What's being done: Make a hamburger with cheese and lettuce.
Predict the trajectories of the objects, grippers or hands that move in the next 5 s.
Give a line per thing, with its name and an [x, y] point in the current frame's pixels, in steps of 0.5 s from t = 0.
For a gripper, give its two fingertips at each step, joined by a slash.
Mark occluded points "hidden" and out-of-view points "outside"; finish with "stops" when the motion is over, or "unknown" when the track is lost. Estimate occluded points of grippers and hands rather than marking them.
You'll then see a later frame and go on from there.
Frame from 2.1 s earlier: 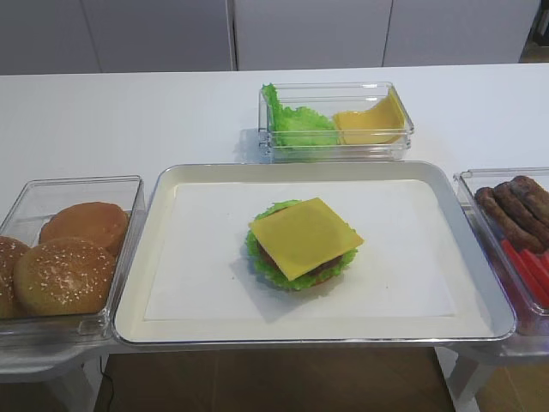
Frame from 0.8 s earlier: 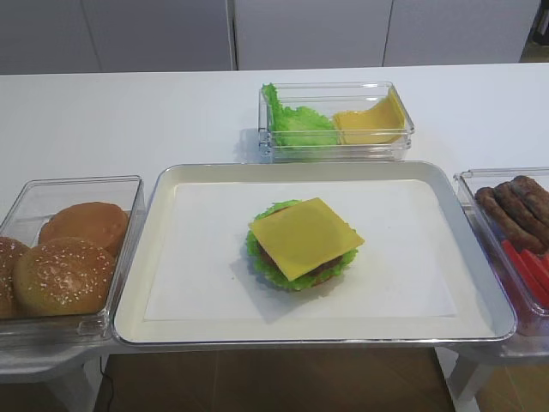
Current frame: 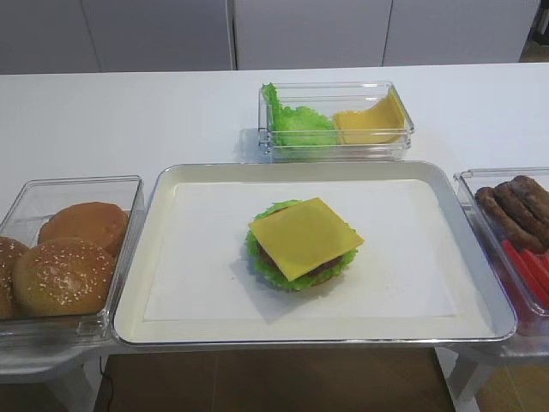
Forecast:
sesame top bun: [3, 276] [3, 276] [3, 276] [3, 276] [3, 276] [3, 276] [4, 276] [4, 275] [4, 275] [2, 273] [2, 240]

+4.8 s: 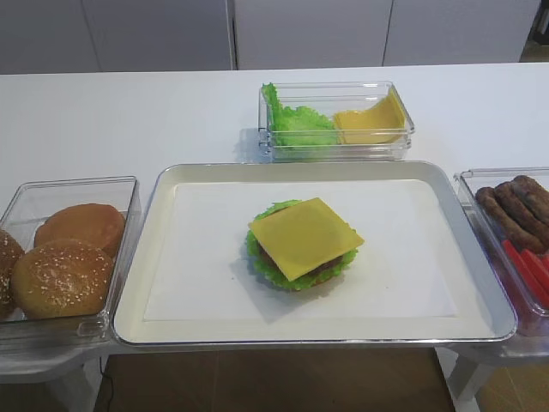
sesame top bun: [1, 271] [3, 193] [4, 115] [119, 116] [231, 155] [310, 187] [316, 200] [308, 204] [311, 209] [307, 214] [305, 219]
robot's left gripper: outside outside outside [78, 98]/[92, 84] [238, 167]/[253, 154] [284, 177]/[297, 161] [290, 191]/[302, 176] [283, 196]/[294, 181] [286, 201]/[297, 186] [282, 205]/[293, 191] [279, 215]/[290, 201]

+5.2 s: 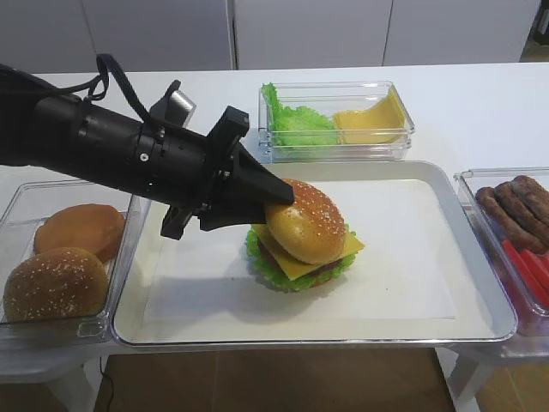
sesame top bun: [305, 221] [303, 222] [300, 223] [299, 224] [298, 226] [298, 227] [301, 230] [303, 233] stops
robot's left gripper: [278, 215]/[289, 200] [274, 216]/[289, 198] [267, 220]/[289, 196] [263, 220]/[287, 197] [257, 223]/[282, 202] [256, 227]/[281, 205] [262, 233]/[288, 210] [245, 224]/[274, 195] [211, 204]/[245, 180] [66, 201]/[112, 194] outside

